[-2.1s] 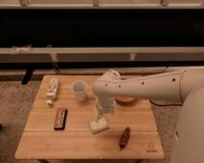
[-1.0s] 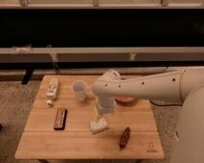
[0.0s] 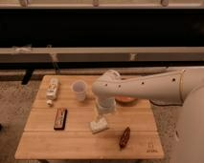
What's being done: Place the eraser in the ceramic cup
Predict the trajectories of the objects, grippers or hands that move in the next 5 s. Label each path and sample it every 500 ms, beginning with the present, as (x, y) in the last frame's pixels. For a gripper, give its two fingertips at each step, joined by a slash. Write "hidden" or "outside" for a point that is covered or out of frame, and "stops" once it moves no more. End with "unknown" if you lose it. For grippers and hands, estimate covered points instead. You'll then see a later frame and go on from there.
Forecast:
robot's right gripper: (95, 121)/(113, 115) (89, 123)/(107, 115) (65, 124)/(84, 115) (47, 129)/(67, 118) (42, 130)/(62, 119) (43, 123)/(62, 114) (48, 118)/(66, 111) (53, 116)/(71, 110) (52, 119)/(69, 112) (53, 120)/(66, 115) (58, 118)/(60, 117)

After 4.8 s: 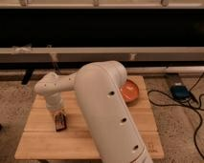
black eraser with orange label: (60, 121) (59, 119) (56, 113) (56, 96) (61, 87) (62, 87) (69, 82) (72, 82) (75, 81) (78, 81) (78, 81)
robot's right gripper: (56, 119)/(62, 116) (57, 116)/(58, 116) (54, 110)/(56, 109) (55, 93)/(57, 92) (60, 84)/(61, 83) (60, 84)/(61, 84) (67, 79)/(68, 78) (71, 79)/(72, 78) (72, 79)/(73, 78) (76, 77)/(77, 77) (72, 79)/(79, 75)

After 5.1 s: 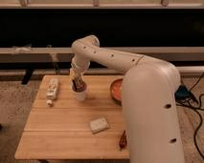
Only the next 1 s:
black eraser with orange label: (77, 81) (79, 81) (80, 92)
robot's right gripper: (71, 79)/(80, 75) (68, 80)/(85, 72) (66, 79)/(84, 70)

